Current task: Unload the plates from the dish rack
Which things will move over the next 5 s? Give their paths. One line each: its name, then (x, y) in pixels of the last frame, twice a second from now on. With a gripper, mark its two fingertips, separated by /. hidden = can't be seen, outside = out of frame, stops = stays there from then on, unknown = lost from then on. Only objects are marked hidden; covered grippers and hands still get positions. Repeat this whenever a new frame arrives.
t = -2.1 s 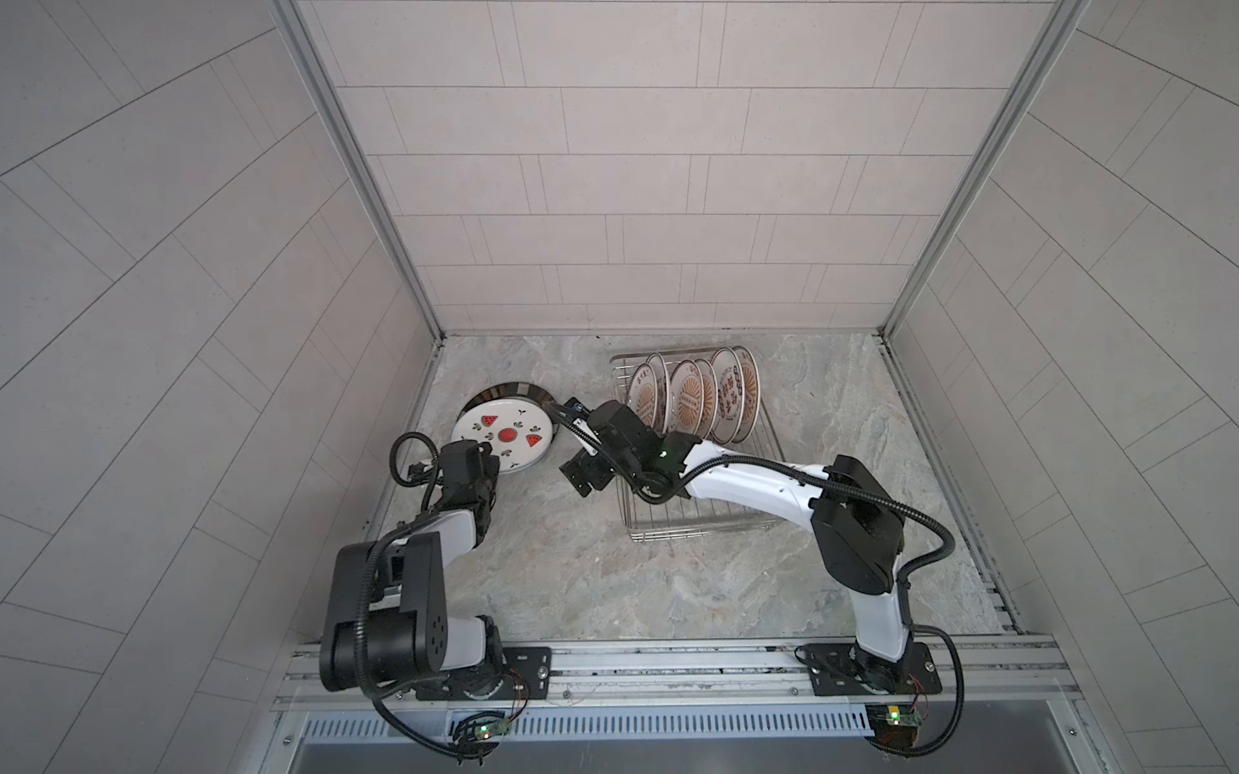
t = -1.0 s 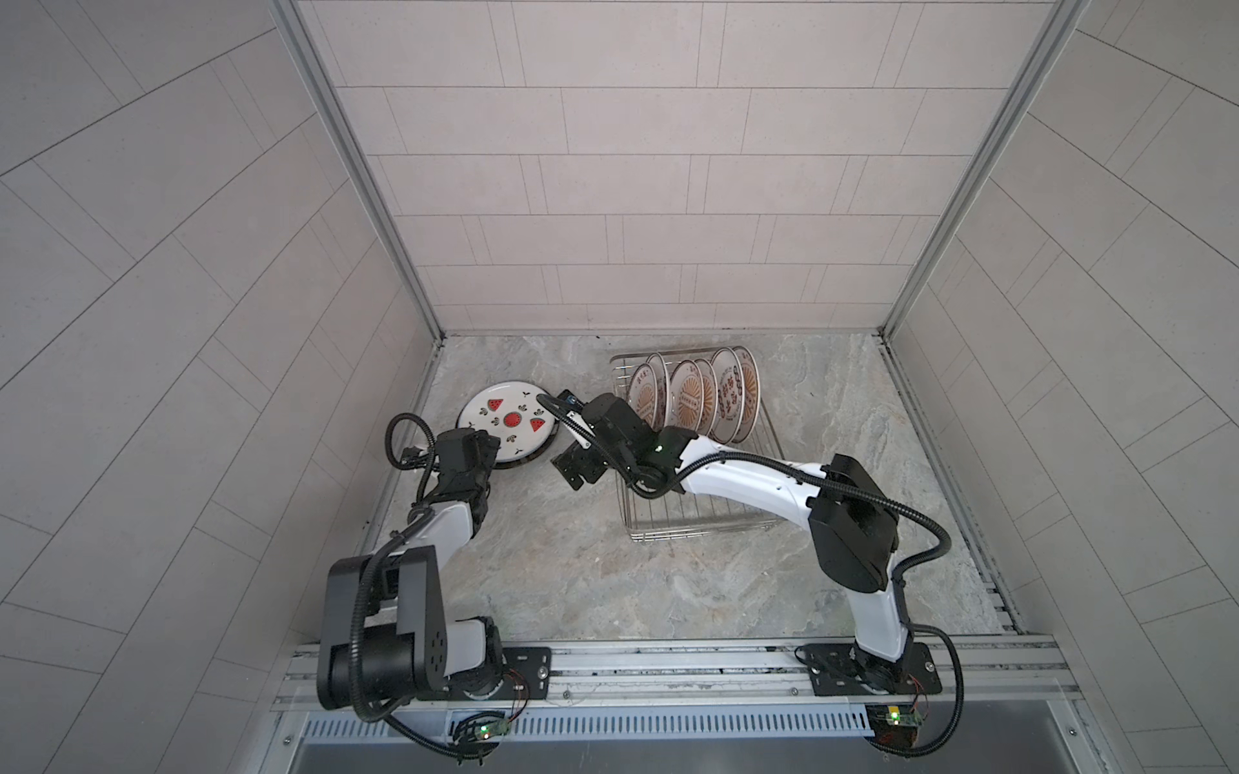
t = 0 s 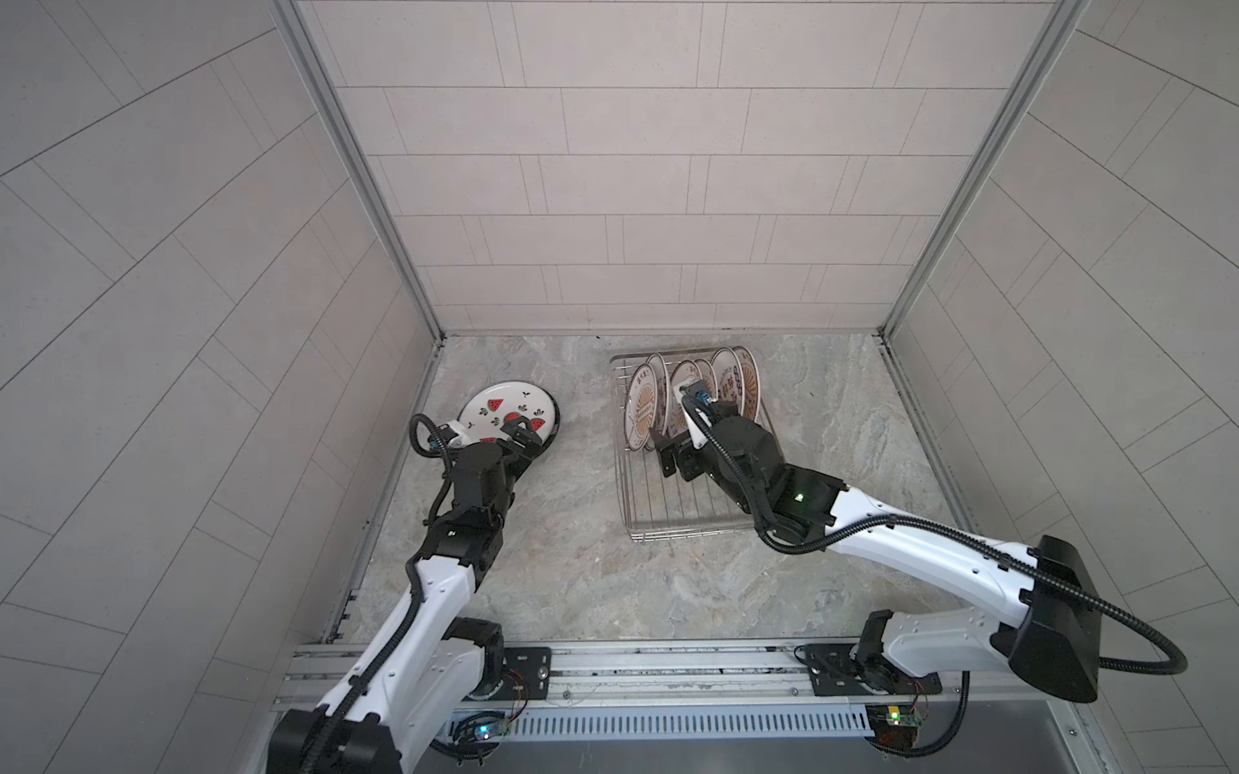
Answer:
white plate with red characters: (658, 401) (658, 401) (658, 401) (658, 401) (658, 401) (658, 400) (660, 399) (662, 399) (662, 393) (681, 385) (694, 412)
left gripper: (519, 416)/(542, 443) (563, 437)/(591, 426) (579, 439)/(618, 435) (576, 445)/(615, 440) (574, 449)/(613, 443) (570, 453)/(611, 447) (565, 454)/(604, 447) (560, 457)/(600, 447) (560, 457)/(600, 449) (563, 457)/(604, 449) (587, 460)/(622, 463)
right gripper: (656, 447)/(685, 478) (693, 416)/(714, 443) (670, 401)/(689, 416) (655, 398)/(676, 404) (647, 393)/(668, 396) (645, 388)/(663, 390) (648, 385)/(660, 385) (648, 381)/(658, 381) (648, 373)/(658, 373) (685, 385)/(693, 385) (714, 401)/(720, 404)

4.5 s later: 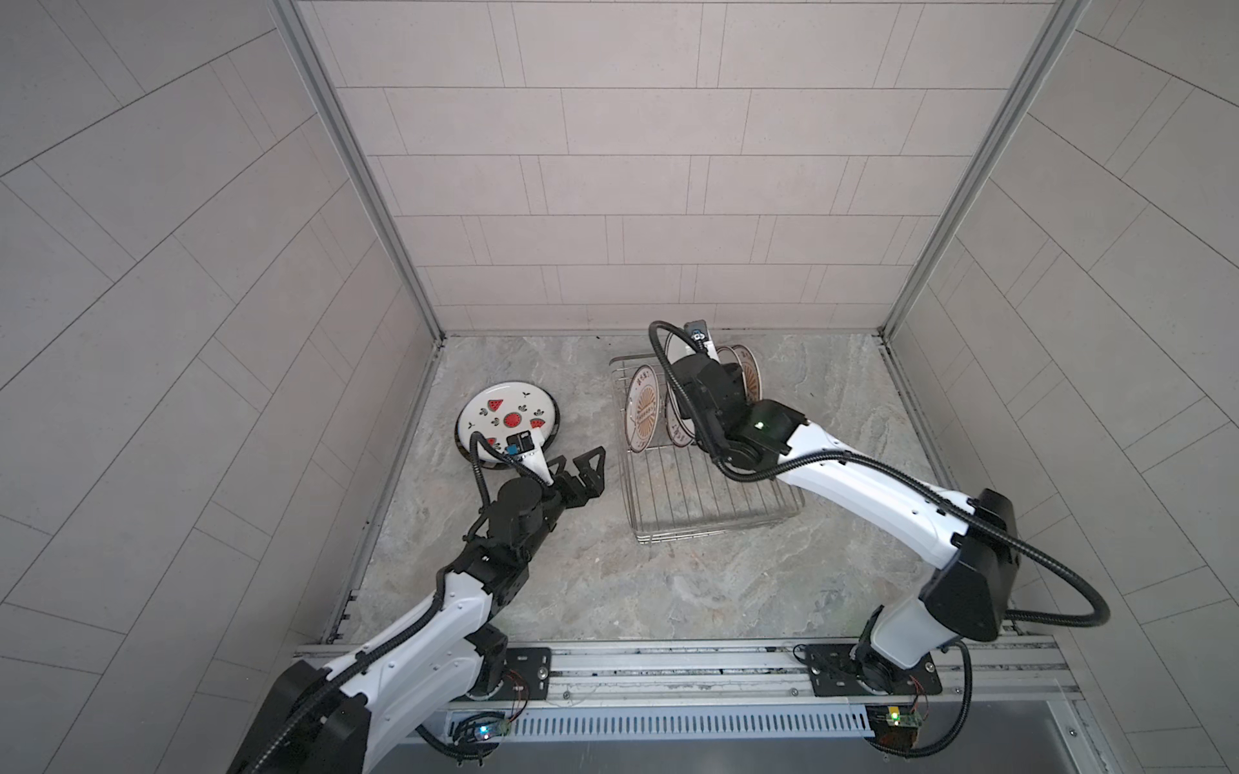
white plate with red characters: (681, 385) (694, 412) (702, 434) (689, 439) (689, 439) (682, 439) (635, 416) (568, 417) (555, 453) (559, 488) (560, 496)
left gripper: (563, 457)/(604, 449) (587, 460)/(622, 463) (612, 462)/(639, 472) (645, 461)/(648, 464) (645, 455)/(648, 459) (637, 454)/(641, 458) (595, 441)/(599, 445) (538, 450)/(544, 454) (528, 482)/(533, 488) (530, 513)/(536, 518) (530, 518)/(536, 524)
right gripper: (685, 385)/(693, 385) (714, 401)/(720, 404) (734, 414)/(738, 420) (718, 416)/(722, 422) (718, 419)/(722, 425) (711, 423)/(721, 432) (722, 427)/(751, 418) (671, 478)/(700, 441) (624, 493)/(661, 491) (596, 489)/(630, 509) (591, 487)/(622, 513)

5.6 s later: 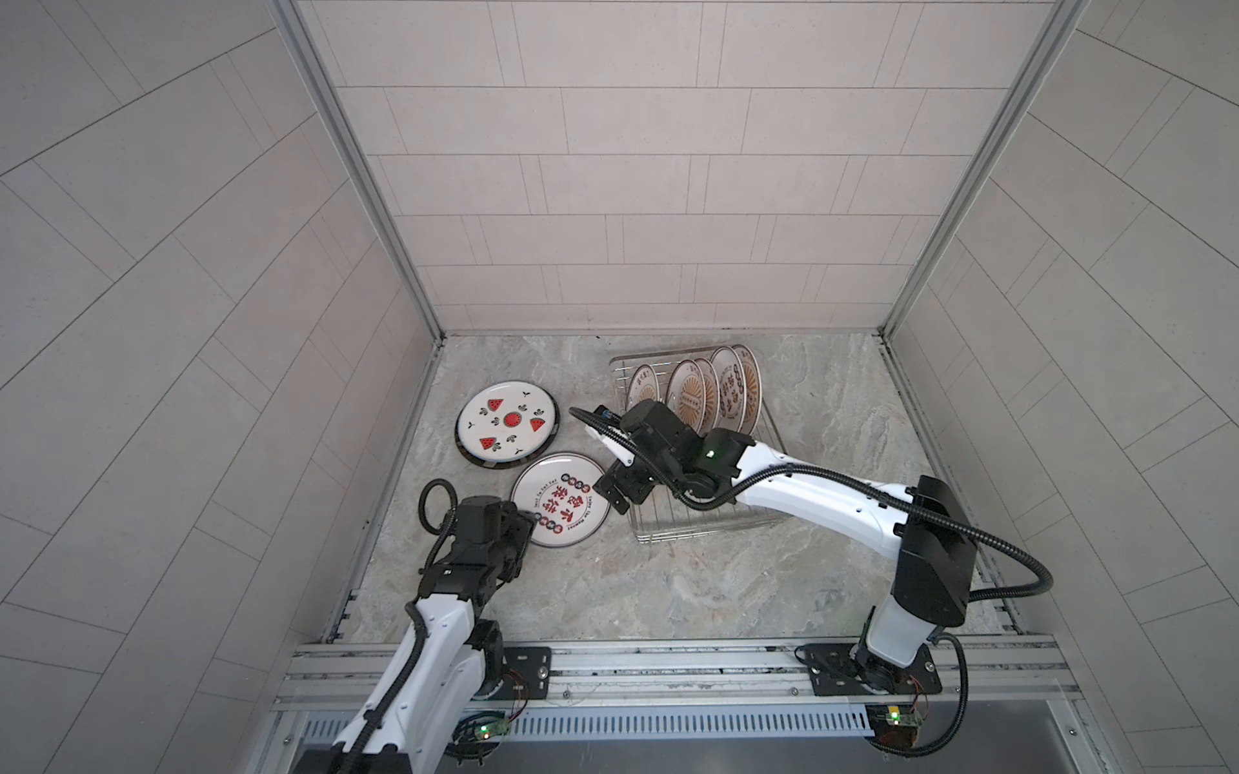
left gripper: (529, 515)/(532, 524) (517, 501)/(513, 522) (523, 464)/(532, 497) (583, 451)/(614, 455) (626, 429)/(665, 436) (639, 415)/(681, 422) (638, 415)/(681, 421) (639, 419)/(681, 425) (636, 423)/(679, 429) (635, 426)/(679, 432) (633, 431)/(675, 439)
right gripper: (594, 486)/(623, 513) (602, 486)/(631, 515) (650, 455)/(676, 497) (700, 439)/(722, 475) (721, 416)/(741, 443) (730, 398)/(750, 419) (727, 391)/(746, 407) (722, 390)/(739, 399) (722, 389)/(734, 392) (727, 389)/(735, 391) (753, 394)/(760, 396)

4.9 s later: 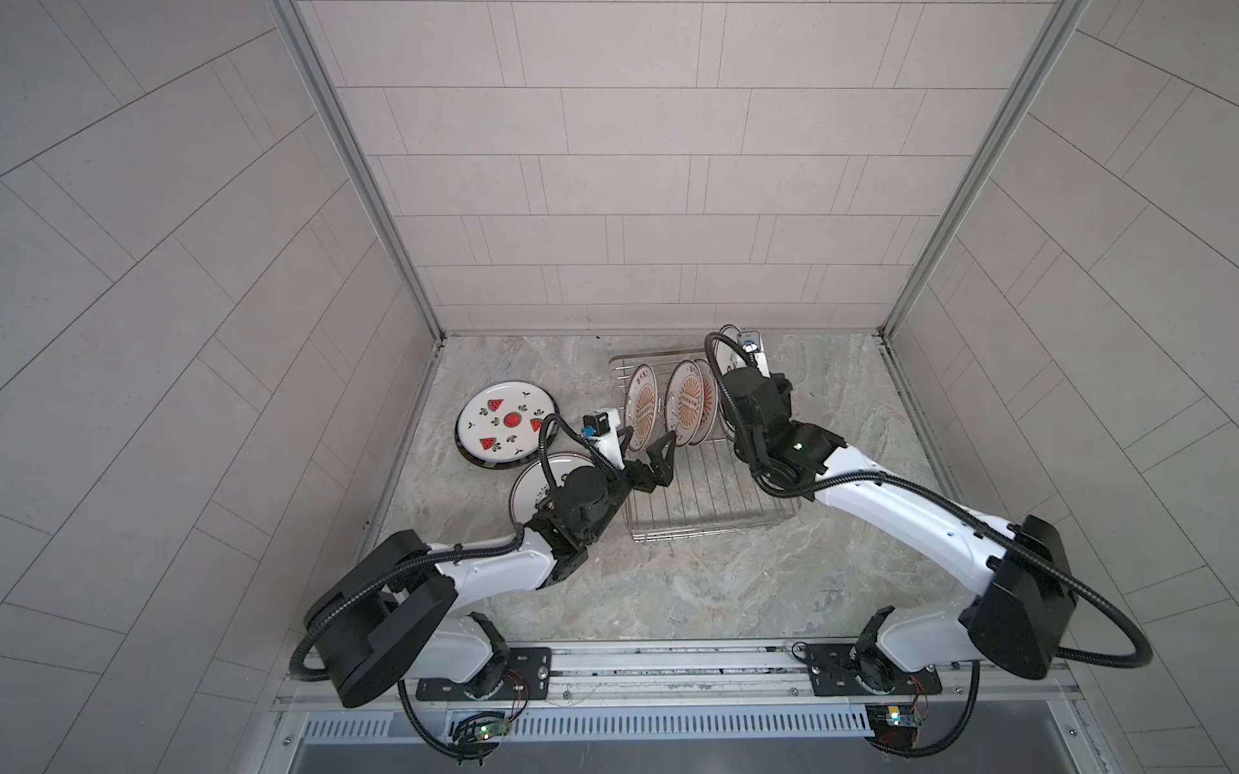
white plate with red characters: (734, 379) (760, 404) (732, 442) (711, 458) (707, 461) (703, 464) (701, 466) (688, 457) (646, 445) (602, 432) (576, 437)
left gripper: (631, 428)/(674, 433) (637, 440)/(678, 455) (632, 460)/(671, 480) (633, 471)/(665, 487) (643, 473)/(662, 484) (654, 476)/(658, 482) (653, 476)/(656, 482) (640, 472)/(644, 478) (605, 468)/(610, 473) (569, 463)/(574, 469) (548, 471)/(553, 477)
right gripper: (740, 391)/(747, 393) (788, 402)/(795, 407) (767, 428)/(771, 434) (746, 438)/(750, 444) (742, 441)/(746, 446) (738, 443)/(742, 449) (734, 443)/(738, 449) (734, 441)/(765, 429) (712, 449)/(746, 429) (689, 458)/(725, 431) (660, 463)/(696, 442)

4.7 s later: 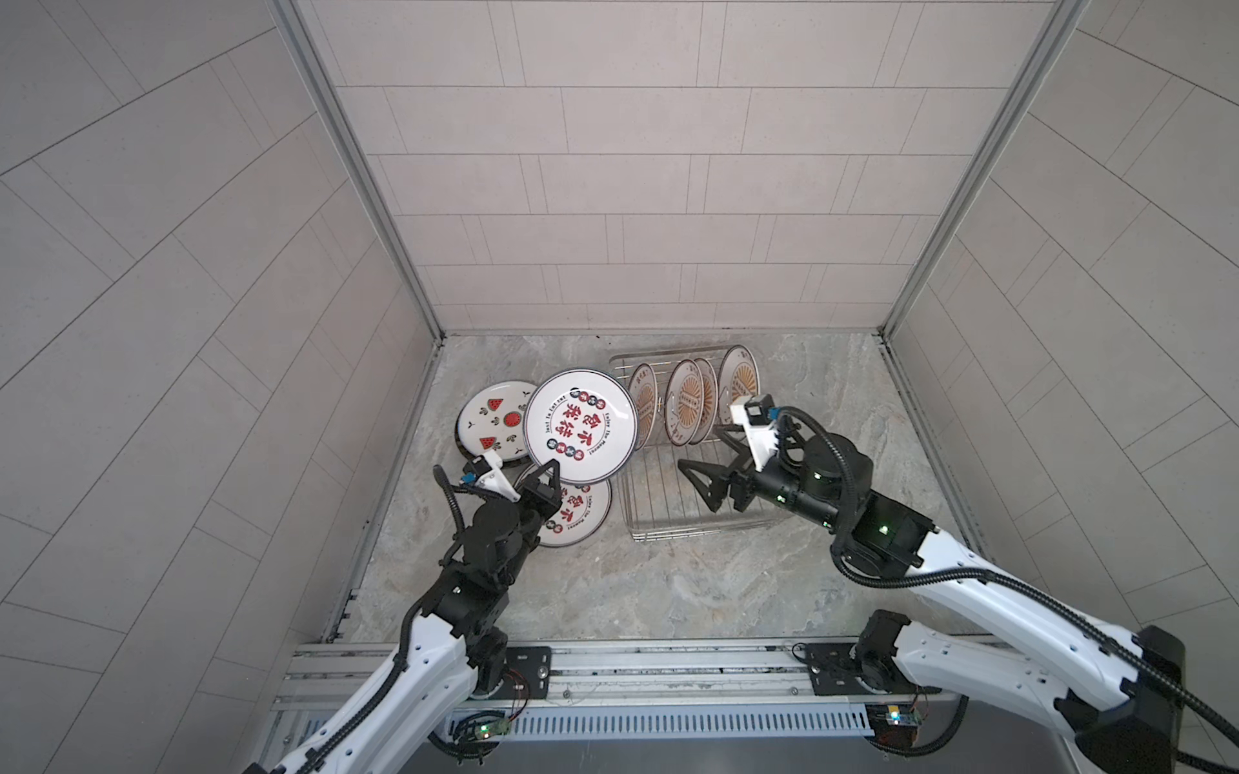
white plate with red characters: (581, 426) (571, 447) (561, 468) (552, 490) stops
left gripper: (552, 461)/(558, 466) (544, 480)/(550, 486) (536, 499)/(542, 506) (529, 519)/(534, 526) (530, 528)/(536, 536) (530, 524)/(536, 534) (535, 520)/(536, 533) (538, 519)/(536, 533) (535, 514)/(533, 533) (550, 490)/(557, 507) (580, 455)/(601, 464)
right gripper: (678, 462)/(714, 432) (644, 464)/(679, 452) (610, 466)/(643, 473) (577, 468)/(608, 493) (579, 470)/(610, 495) (579, 470)/(610, 497) (582, 471)/(611, 498) (583, 472)/(613, 499) (598, 470)/(625, 499) (636, 450)/(660, 481) (684, 419)/(705, 450)

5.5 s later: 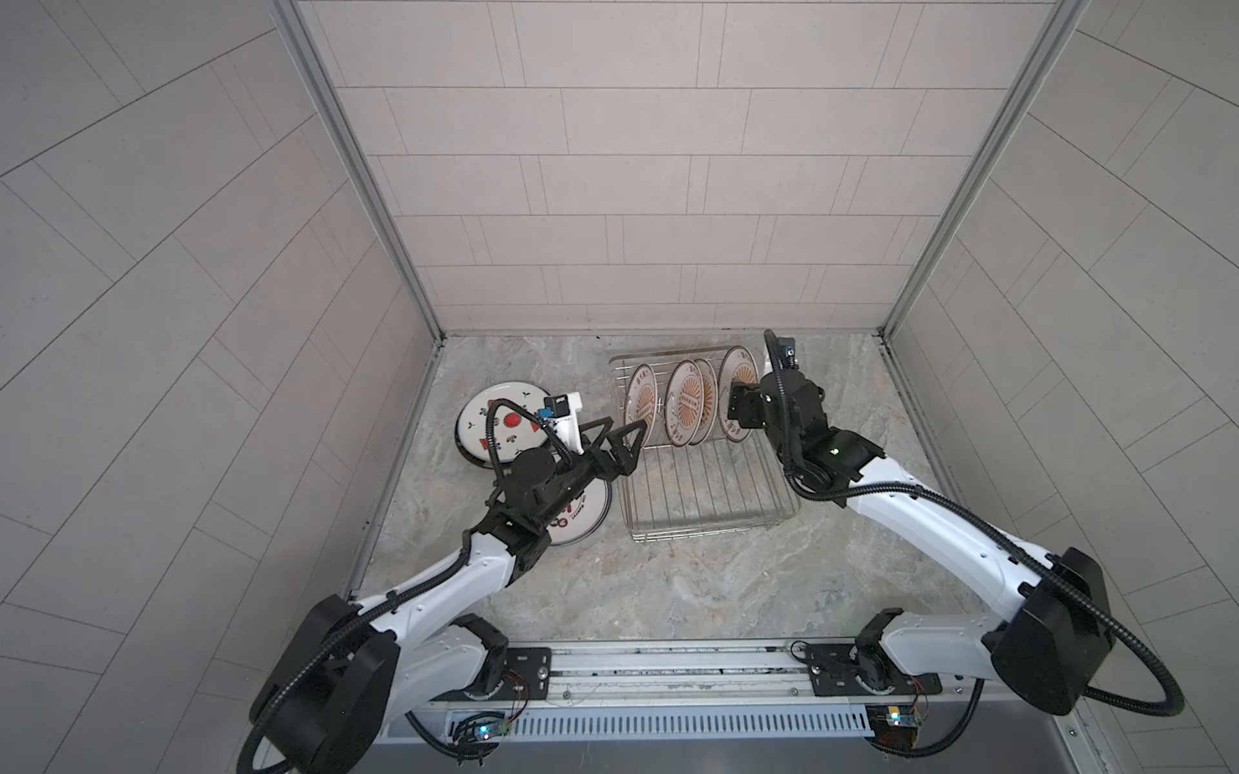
large orange sunburst plate: (740, 393) (740, 393) (740, 393) (740, 393) hidden hidden (753, 404) (732, 447) (712, 468) (703, 480) (697, 488)
left gripper: (610, 420)/(645, 422) (627, 418)/(664, 424) (639, 416)/(676, 422) (631, 420)/(670, 424) (632, 430)/(670, 435) (626, 436)/(664, 443) (608, 437)/(650, 447) (610, 447)/(650, 462) (625, 457)/(660, 476) (646, 472)/(663, 483) (658, 482)/(664, 488)
right gripper: (732, 389)/(749, 420) (733, 382)/(751, 404) (734, 377)/(753, 391) (736, 381)/(745, 385) (741, 385)/(749, 387) (749, 396)/(757, 399) (765, 418)/(771, 424) (765, 432)/(769, 437) (749, 451)/(753, 457) (738, 458)/(742, 464) (732, 462)/(736, 468)

